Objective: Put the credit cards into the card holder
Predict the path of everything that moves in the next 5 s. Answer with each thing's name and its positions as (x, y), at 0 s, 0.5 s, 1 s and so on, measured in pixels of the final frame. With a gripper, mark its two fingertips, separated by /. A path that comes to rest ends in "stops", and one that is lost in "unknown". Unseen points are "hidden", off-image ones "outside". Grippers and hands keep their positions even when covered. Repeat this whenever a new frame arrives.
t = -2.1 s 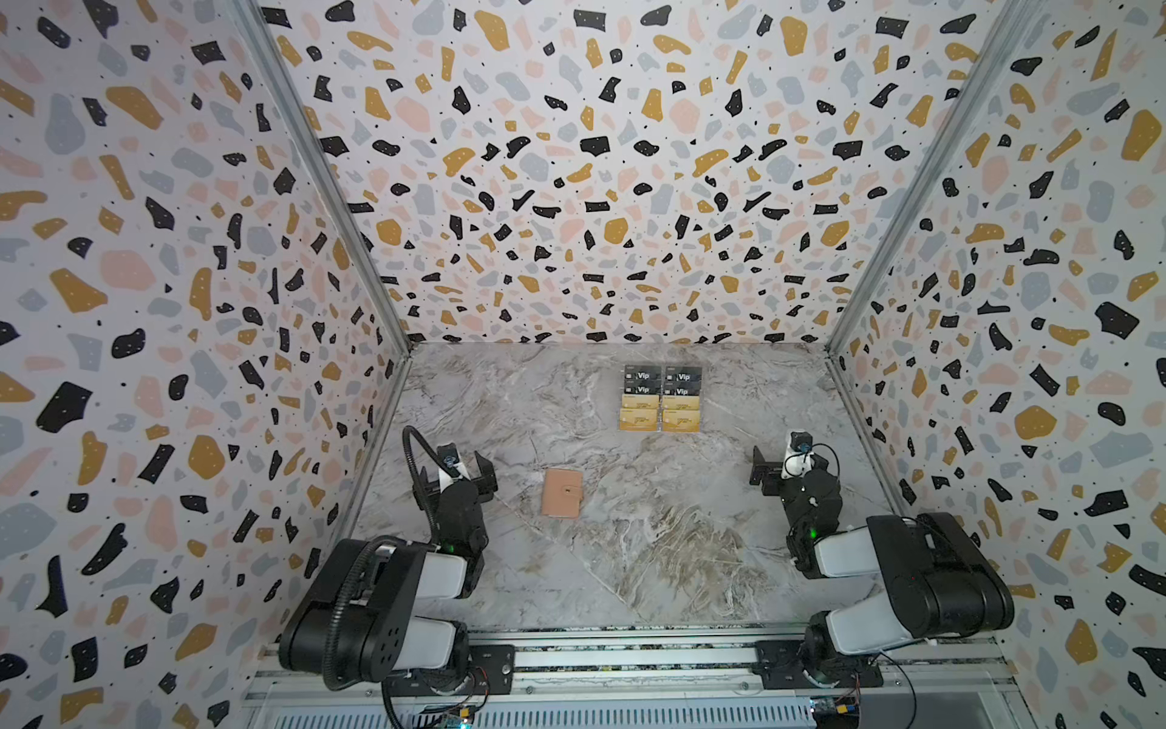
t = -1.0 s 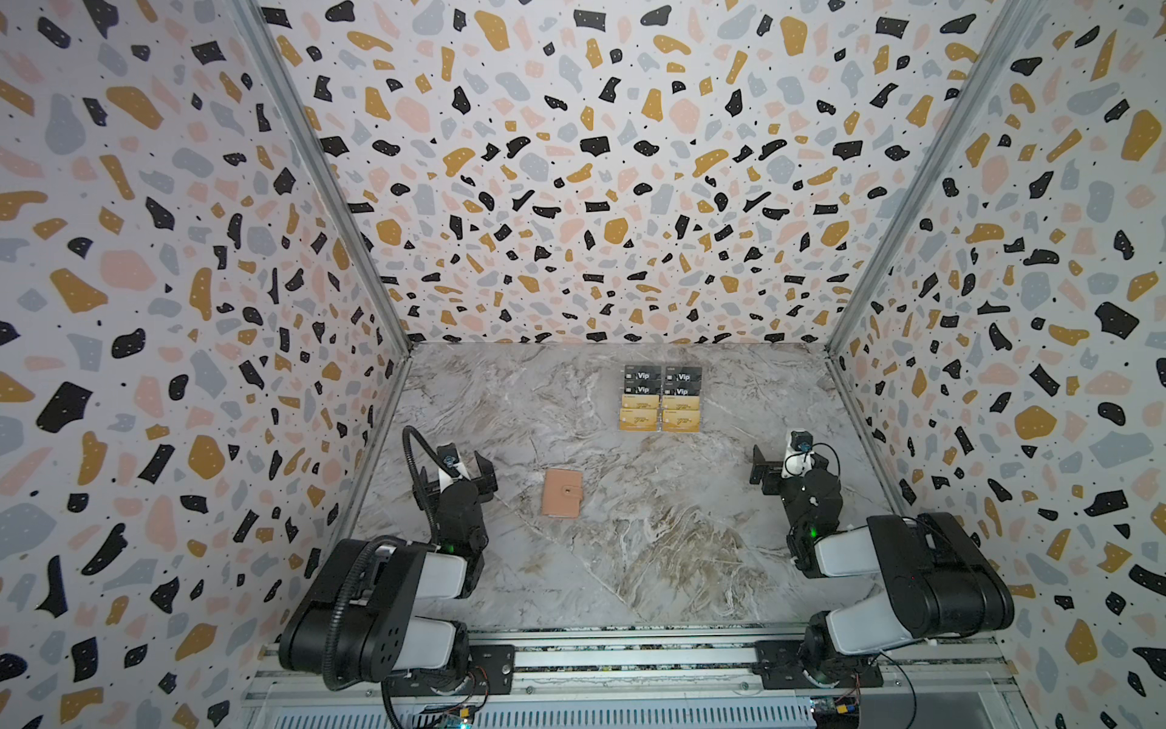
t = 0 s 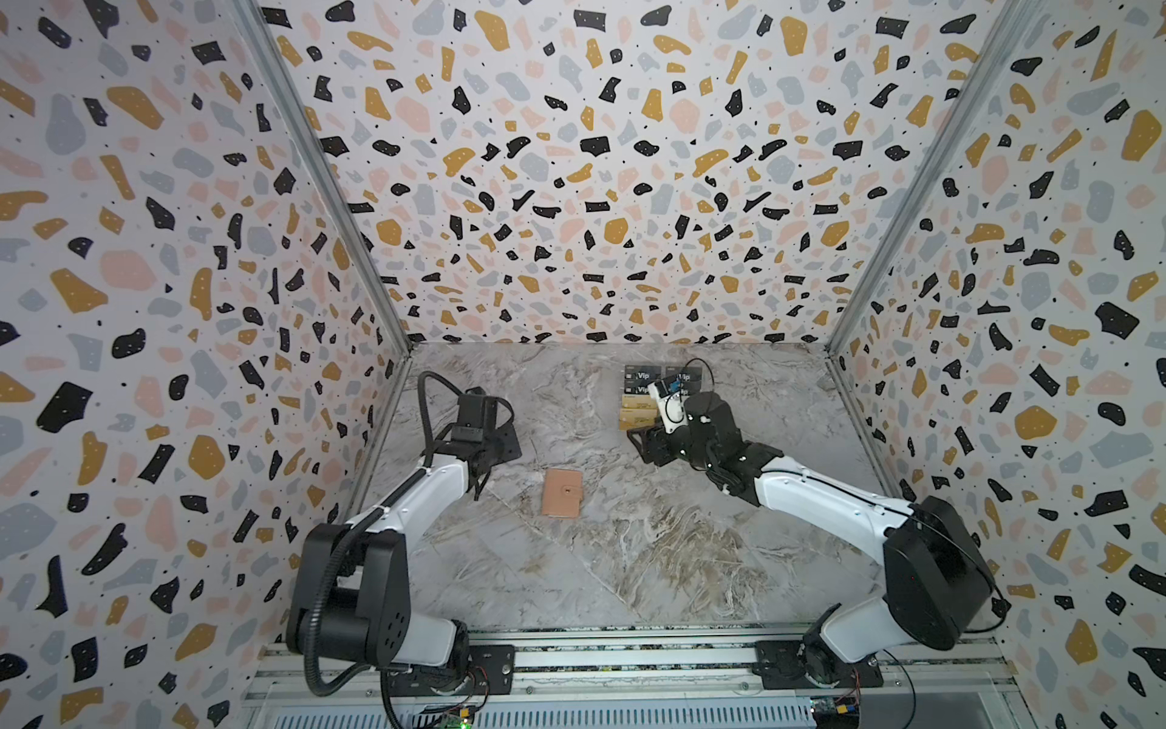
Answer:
tan leather card holder: (563, 492) (563, 492) (565, 492) (566, 492) (568, 492) (569, 490) (570, 488) (568, 487) (566, 486) (560, 470) (568, 456)
robot's left gripper: (490, 447)/(514, 440) (522, 485)/(548, 479) (537, 489)/(558, 484) (549, 498)/(564, 493) (552, 504)/(564, 497) (549, 500)/(561, 492) (555, 495)/(568, 486) (559, 488)/(563, 484) (560, 495)/(563, 492) (555, 474)/(557, 473) (566, 457)/(568, 456)
robot's right gripper: (631, 431)/(656, 420) (580, 478)/(597, 471) (575, 494)/(587, 490) (576, 495)/(587, 491) (580, 492)/(589, 489) (585, 488)/(592, 486) (581, 487)/(587, 485) (580, 487)/(586, 485) (578, 488)/(584, 486) (574, 482)/(586, 479) (562, 459)/(577, 449)

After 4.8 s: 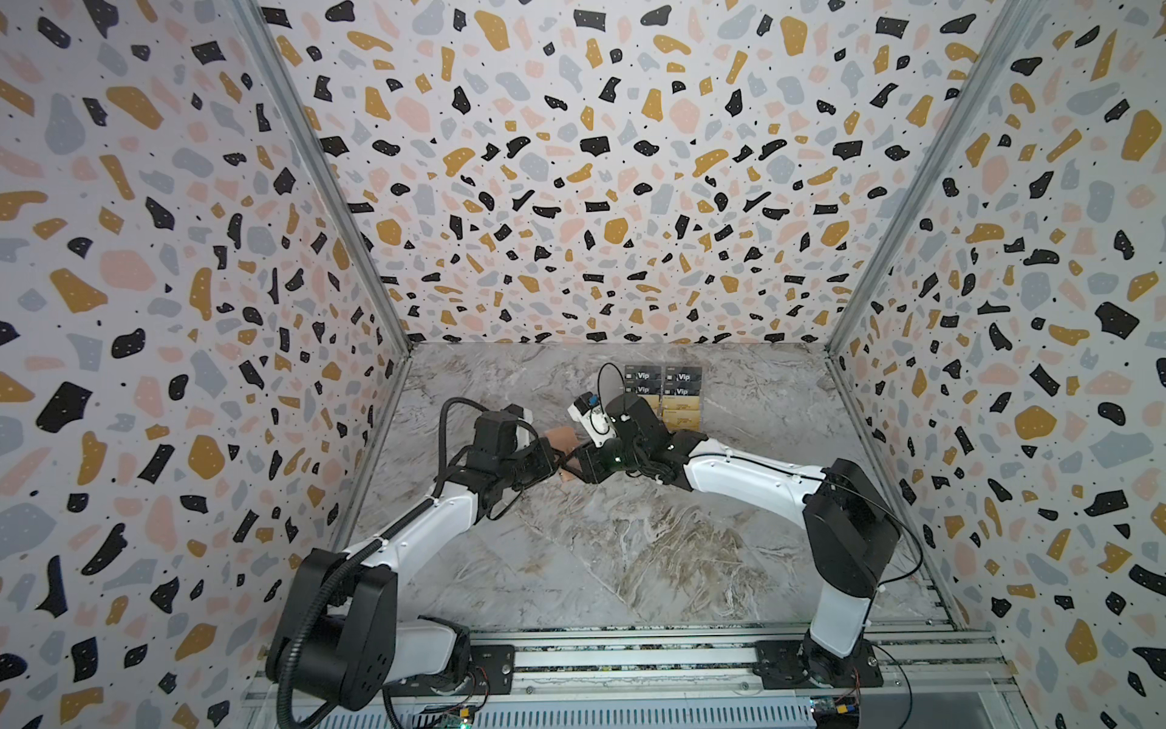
tan leather card holder: (567, 454) (570, 459) (570, 463) (570, 466) (569, 465) (568, 464) (573, 459) (583, 448) (594, 438) (605, 425) (607, 419)
robot's left gripper: (561, 457)/(563, 456) (565, 464)/(567, 463) (564, 470)/(566, 469) (565, 471)/(567, 470) (564, 471)/(566, 470) (566, 468)/(568, 467) (571, 466)/(573, 465) (580, 455)/(582, 454) (584, 443)/(586, 443) (596, 430)/(597, 429) (597, 425)/(598, 425)
robot's right gripper: (562, 463)/(576, 455) (566, 460)/(580, 451) (564, 460)/(576, 452) (566, 463)/(577, 454) (568, 467)/(578, 460) (570, 467)/(578, 461) (583, 461)/(583, 460) (611, 441)/(611, 441) (623, 416)/(636, 408) (619, 420)/(620, 417) (638, 424)/(638, 420)

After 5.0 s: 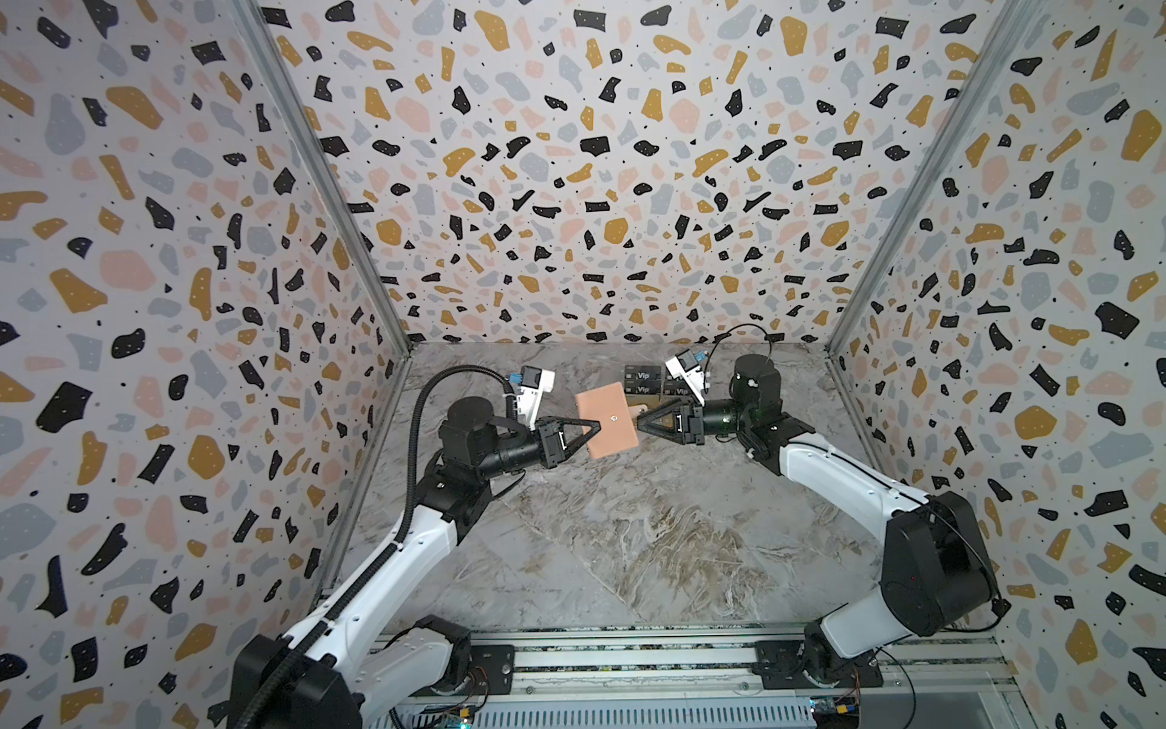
robot's left gripper: (597, 425)/(598, 425) (603, 430)/(604, 431) (609, 434)/(610, 434) (610, 438)/(611, 438) (609, 436)/(616, 438) (563, 398)/(584, 392) (602, 417)/(633, 416) (596, 411)/(629, 413) (590, 420)/(626, 425) (581, 426)/(605, 429) (572, 422)/(580, 422)
robot's right gripper: (638, 424)/(638, 420) (641, 424)/(638, 418) (641, 428)/(635, 421) (634, 434)/(630, 431) (634, 436)/(633, 436) (626, 436)/(625, 437) (615, 435)/(614, 435) stops

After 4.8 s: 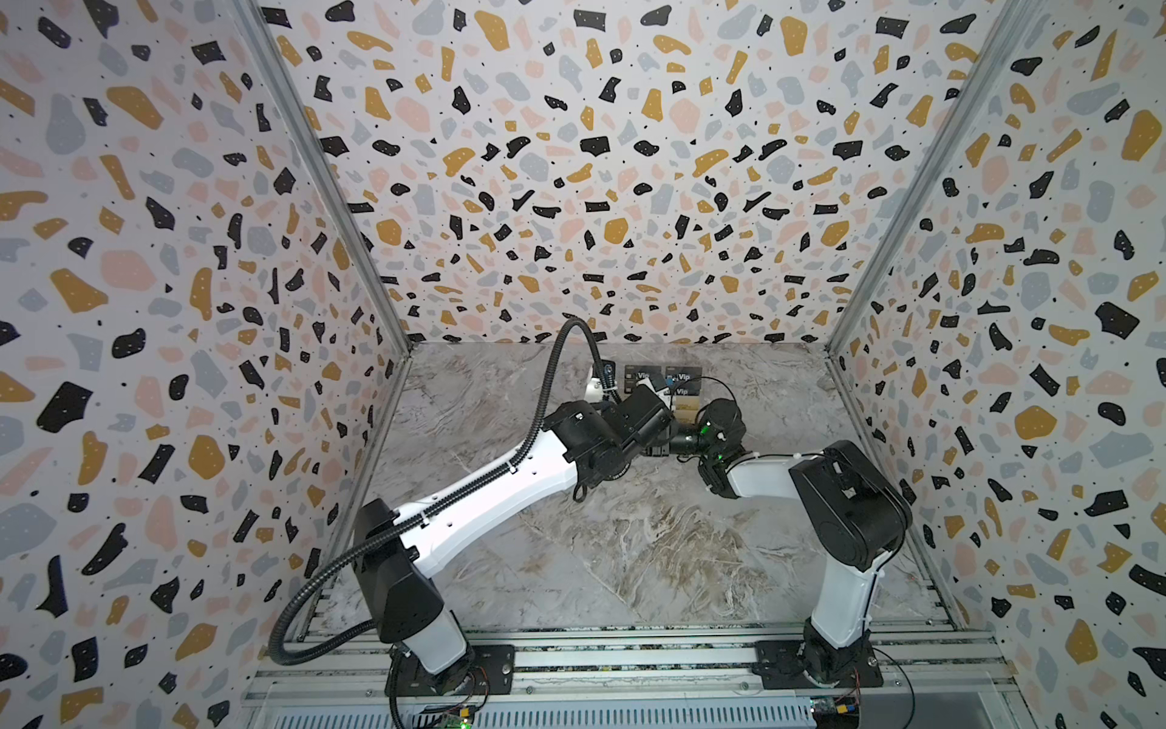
tan leather card holder: hidden hidden (599, 450) (612, 478) (629, 512) (632, 515) (630, 513) stops
robot's left gripper: (575, 420)/(591, 422) (560, 425)/(562, 425) (576, 437)/(577, 437) (596, 471)/(598, 471) (607, 500)/(608, 500) (606, 503)/(607, 503) (580, 504)/(598, 502) (577, 491)/(577, 491) (595, 493)/(595, 493) (591, 515)/(591, 515) (586, 522)/(586, 522)
robot's right gripper: (608, 434)/(608, 434) (608, 436)/(608, 436) (614, 443)/(614, 443) (629, 454)/(631, 455) (642, 470)/(651, 471) (631, 488)/(637, 488) (632, 505)/(637, 503) (614, 521)/(619, 519) (603, 514)/(607, 514) (615, 507)/(620, 507) (629, 515)/(634, 515)

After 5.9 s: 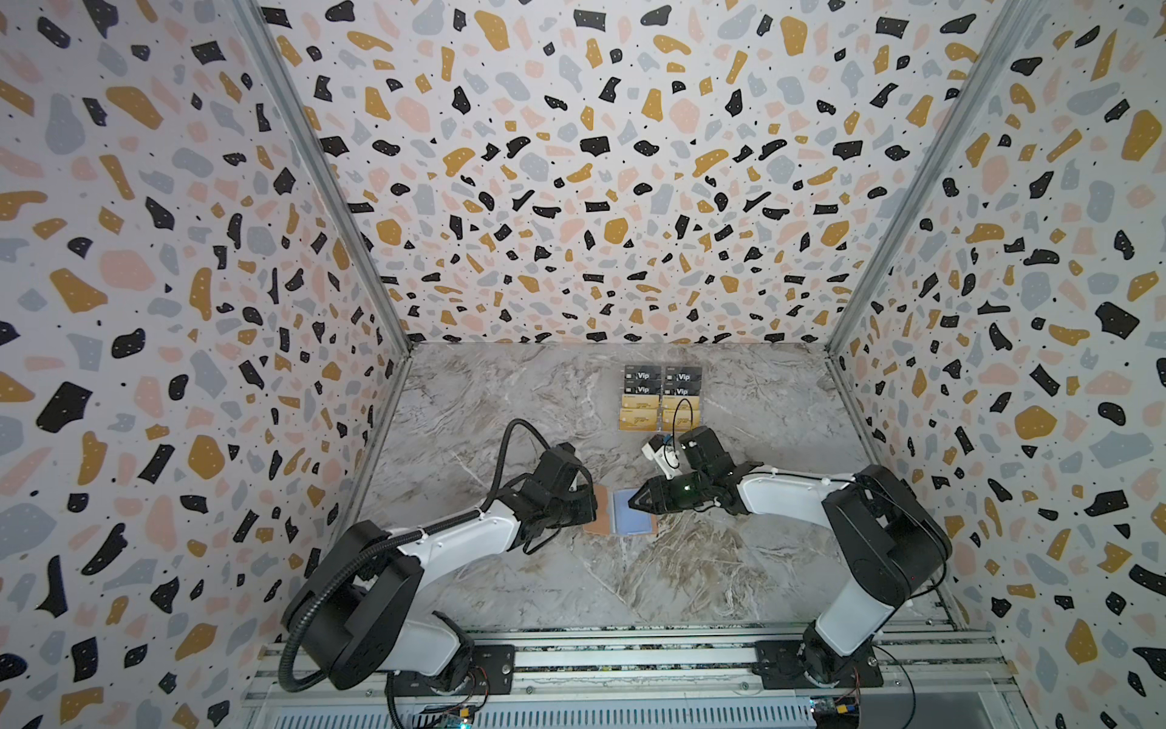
robot's right gripper: (630, 504)/(640, 503) (629, 506)/(642, 506) (632, 510)/(647, 509) (629, 512)/(644, 511) (626, 512)/(642, 512) (619, 511)/(633, 512) (610, 507)/(622, 509) (601, 511)/(611, 513) (611, 506)/(617, 507) (622, 509)/(627, 510) (627, 514)/(632, 515)

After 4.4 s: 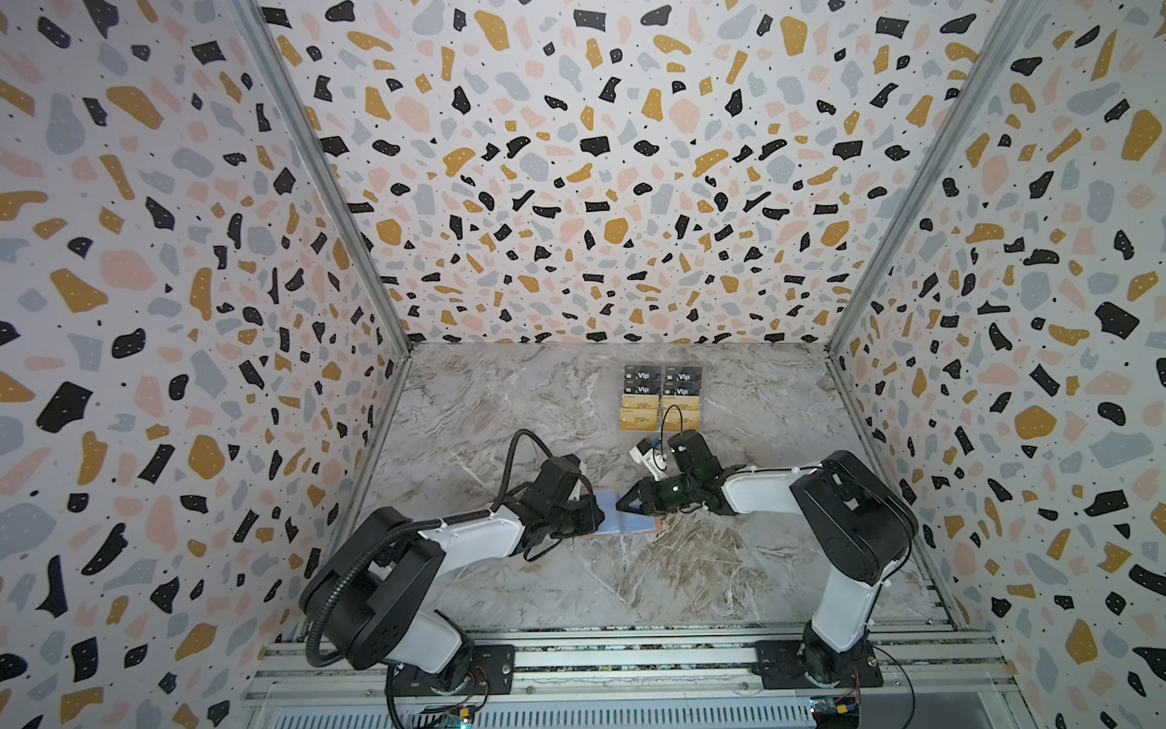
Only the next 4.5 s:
robot's left gripper: (599, 518)/(603, 517) (596, 516)/(600, 516) (597, 499)/(603, 498) (573, 474)/(586, 471) (552, 468)/(567, 464) stops
robot's right gripper: (617, 506)/(622, 506) (627, 515)/(632, 515) (623, 504)/(629, 505) (617, 429)/(633, 426) (631, 397)/(646, 387) (623, 407)/(633, 396) (624, 412)/(633, 401) (624, 422)/(632, 410) stops

